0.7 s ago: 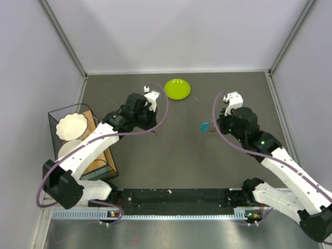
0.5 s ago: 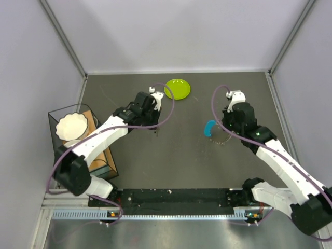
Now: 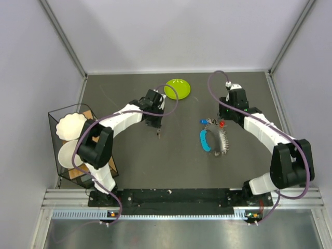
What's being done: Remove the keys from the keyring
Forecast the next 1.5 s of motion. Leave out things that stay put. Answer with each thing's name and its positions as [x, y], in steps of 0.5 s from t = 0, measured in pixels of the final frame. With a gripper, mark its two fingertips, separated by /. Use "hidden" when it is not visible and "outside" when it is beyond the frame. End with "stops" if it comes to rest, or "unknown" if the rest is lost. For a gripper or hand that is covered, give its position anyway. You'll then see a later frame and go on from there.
robot's left gripper: [159, 128]/[159, 128] [152, 126]/[161, 127] [150, 110]/[164, 116] [151, 124]/[162, 134]
robot's right gripper: [219, 115]/[226, 115] [215, 112]/[232, 113] [216, 130]/[230, 130] [217, 132]/[231, 132]

